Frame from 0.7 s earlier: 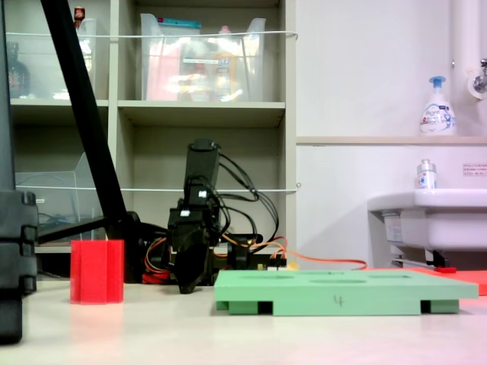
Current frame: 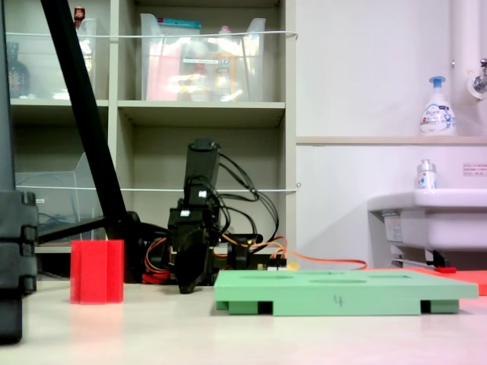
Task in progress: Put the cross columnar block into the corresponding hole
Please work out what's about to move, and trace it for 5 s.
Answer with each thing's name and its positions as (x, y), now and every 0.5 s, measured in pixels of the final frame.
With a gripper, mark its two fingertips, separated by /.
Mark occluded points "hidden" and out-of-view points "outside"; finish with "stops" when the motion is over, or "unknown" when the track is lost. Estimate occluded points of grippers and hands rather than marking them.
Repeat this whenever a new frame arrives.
red cross-shaped columnar block: (97, 271) (97, 271) (97, 271) (97, 271) (97, 271) (97, 271) (100, 271) (109, 250) (161, 216) (250, 217) (308, 235)
black robot gripper: (183, 292)/(188, 293) (163, 262)/(184, 264) (143, 232)/(180, 236) (112, 213)/(168, 224) (65, 210)/(145, 235) (42, 236)/(138, 260) (55, 250)/(136, 266) (79, 236)/(143, 247) (138, 202)/(197, 212) (224, 204)/(283, 211) (283, 224)/(339, 228)

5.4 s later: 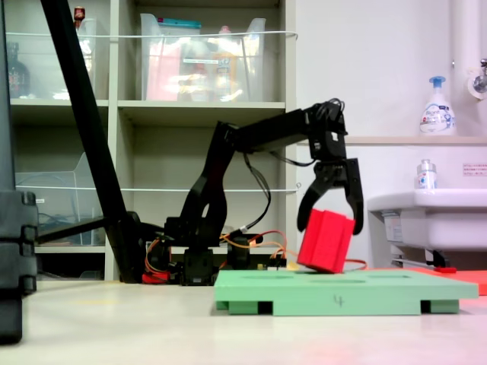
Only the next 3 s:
red cross-shaped columnar block: (326, 241) (326, 252) (326, 255) (319, 267) stops
black robot gripper: (301, 230)/(355, 234) (302, 240)/(357, 246) (301, 243)/(357, 250) (280, 201)/(355, 219) (244, 120)/(281, 126) (215, 144)/(222, 143) (199, 250)/(205, 250)

